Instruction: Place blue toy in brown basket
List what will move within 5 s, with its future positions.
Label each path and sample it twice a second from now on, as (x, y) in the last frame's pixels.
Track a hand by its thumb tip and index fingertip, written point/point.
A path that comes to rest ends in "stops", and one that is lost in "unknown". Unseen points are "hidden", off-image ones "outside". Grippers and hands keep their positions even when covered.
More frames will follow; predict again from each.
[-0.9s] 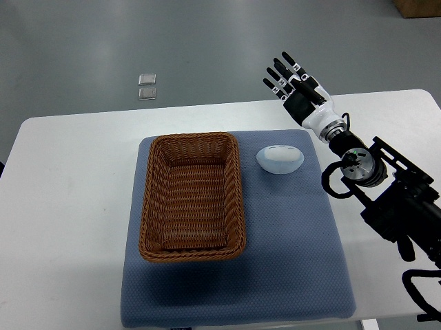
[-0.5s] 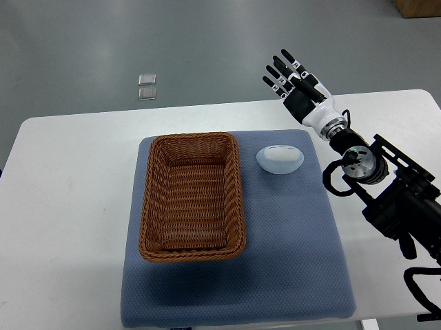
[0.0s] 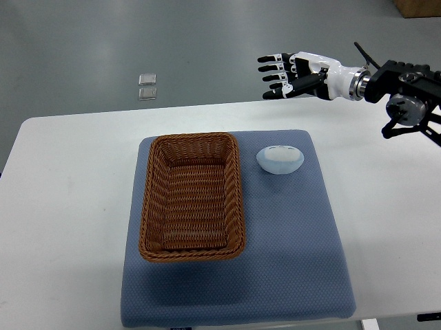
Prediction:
pale blue oval toy: (280, 159) (280, 159) (280, 159) (280, 160) (281, 162) (285, 134) (214, 137) (182, 178) (184, 186) stops
black and white robot hand: (283, 93)/(259, 60) (284, 119)/(262, 86) (285, 145)/(265, 112) (285, 167)/(269, 135) (285, 173)/(271, 148) (284, 137)/(280, 115) (215, 140)/(205, 117) (183, 181)/(172, 159) (193, 193)/(175, 163) (197, 188)/(175, 154) (214, 127)/(197, 93)

